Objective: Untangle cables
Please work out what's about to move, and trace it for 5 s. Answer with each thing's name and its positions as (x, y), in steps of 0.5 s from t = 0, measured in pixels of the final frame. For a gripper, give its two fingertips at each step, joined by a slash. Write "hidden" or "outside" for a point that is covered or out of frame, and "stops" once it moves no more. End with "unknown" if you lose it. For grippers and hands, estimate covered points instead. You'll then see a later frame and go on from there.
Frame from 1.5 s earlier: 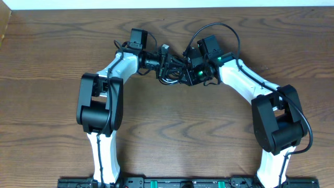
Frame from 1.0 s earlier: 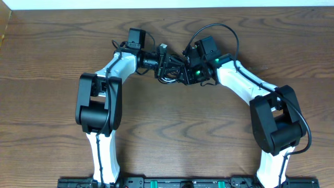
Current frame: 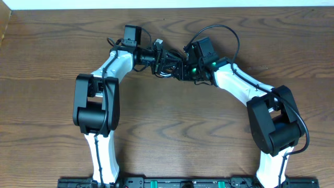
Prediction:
black cable: (169, 64) (177, 61) (184, 58) (177, 73) (177, 73) (175, 72) (173, 70) (170, 64) (189, 63) (197, 62) (198, 62)
white cable: (168, 66) (176, 63) (184, 60) (177, 73) (177, 73) (175, 72) (173, 71) (171, 65) (189, 63) (197, 63) (197, 63)
robot's left gripper: (182, 62)/(182, 61) (185, 64)/(185, 63) (188, 65)/(188, 65) (183, 63)/(183, 62) (183, 63)/(183, 62) (183, 63)/(183, 62) (184, 63)/(184, 62) (180, 62)/(181, 61) (177, 63)/(177, 63) (179, 61)/(180, 57) (175, 80)/(180, 75)
robot's right gripper: (173, 72)/(181, 73) (183, 72)/(183, 72) (197, 69)/(197, 69) (210, 73)/(218, 73) (190, 68)/(198, 66) (183, 73)/(190, 70) (179, 75)/(186, 72) (179, 71)/(179, 71) (205, 71)/(205, 71) (202, 77)/(210, 80) (207, 74)/(215, 78)

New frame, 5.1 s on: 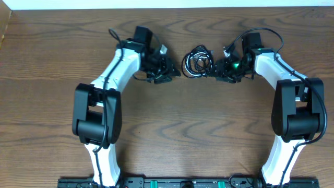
black cable: (198, 62) (197, 62) (196, 62) (195, 62) (195, 63) (195, 64) (198, 64) (199, 64) (198, 65) (199, 66) (202, 68)
white cable: (197, 63) (197, 63) (196, 63) (195, 64) (195, 64) (195, 65) (197, 65) (198, 65) (197, 66) (198, 67) (202, 69)
robot's left gripper: (173, 79)/(181, 74) (184, 78)/(194, 76) (189, 74)/(198, 72) (191, 75)/(199, 72) (189, 74)/(197, 71) (194, 76)/(202, 73) (195, 74)/(203, 70) (202, 74)/(202, 73) (205, 75)/(205, 74) (201, 72)/(201, 71) (189, 66)/(189, 65)
robot's right gripper: (208, 73)/(216, 77) (204, 68)/(210, 70) (202, 70)/(206, 71) (204, 70)/(204, 70) (202, 72)/(202, 72) (202, 73)/(202, 73) (205, 73)/(205, 73) (205, 73)/(205, 73) (206, 73)/(206, 73) (206, 73)/(206, 73) (218, 75)/(218, 75)

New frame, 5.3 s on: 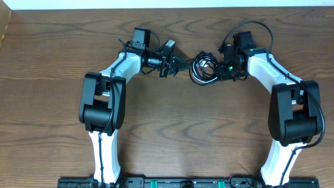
robot's left gripper: (189, 66)/(190, 65) (172, 77)/(179, 66) (174, 67)/(188, 64) (186, 72)/(200, 70) (190, 76)/(204, 75) (192, 75)/(202, 75) (191, 74)/(199, 73) (191, 73)/(198, 73) stops
robot's right gripper: (219, 75)/(219, 75) (217, 76)/(218, 76) (216, 78)/(222, 78) (214, 80)/(221, 80) (212, 82)/(218, 81) (212, 81)/(218, 80) (211, 82)/(218, 80) (209, 80)/(216, 77) (208, 79)/(215, 75) (204, 80)/(211, 75) (207, 80)/(210, 78)

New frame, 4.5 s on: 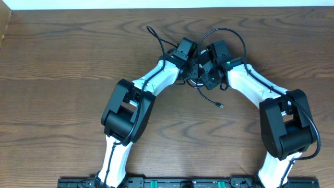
black cable: (200, 74) (199, 74) (199, 74) (199, 74) (198, 74) (197, 74) (196, 73) (195, 72) (195, 73) (197, 74) (193, 72)
robot's left gripper: (190, 73)/(197, 73) (189, 73)/(196, 73) (187, 73)/(193, 72) (186, 73)/(192, 72) (186, 73)/(192, 72) (186, 73)/(192, 72) (185, 73)/(192, 72) (184, 72)/(191, 71) (183, 72)/(190, 71) (184, 72)/(190, 71) (180, 70)/(185, 69)
robot's right gripper: (204, 80)/(211, 75) (207, 80)/(210, 78) (212, 82)/(212, 82) (213, 79)/(213, 79) (212, 71)/(220, 68) (204, 83)/(212, 78) (204, 83)/(211, 79) (203, 83)/(208, 79) (206, 82)/(206, 82) (213, 76)/(213, 76) (220, 54)/(220, 54)

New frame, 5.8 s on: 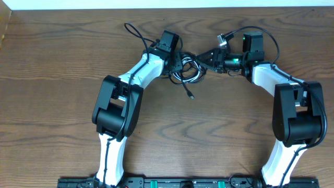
robot's right gripper: (197, 58)/(201, 63) (193, 68)/(201, 69) (185, 76)/(194, 76) (186, 79)/(192, 79) (188, 81)/(190, 82) (188, 79)/(188, 79) (190, 71)/(190, 71) (195, 59)/(195, 59) (222, 39)/(222, 39) (217, 44)/(216, 44) (209, 59)/(207, 62)

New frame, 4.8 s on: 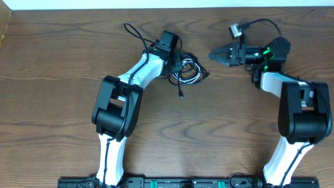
black cable: (188, 70) (188, 70) (188, 70) (188, 70) (188, 70) (188, 70) (188, 70) (185, 70) (183, 71) stops
robot's right gripper: (211, 54)/(209, 57) (207, 64)/(206, 68) (207, 57)/(207, 63) (211, 46)/(214, 54) (216, 50)/(227, 57) (211, 66)/(218, 60) (193, 84)/(195, 70) (197, 84)/(201, 70) (191, 90)/(192, 87) (191, 84)/(195, 82) (182, 85)/(185, 85)

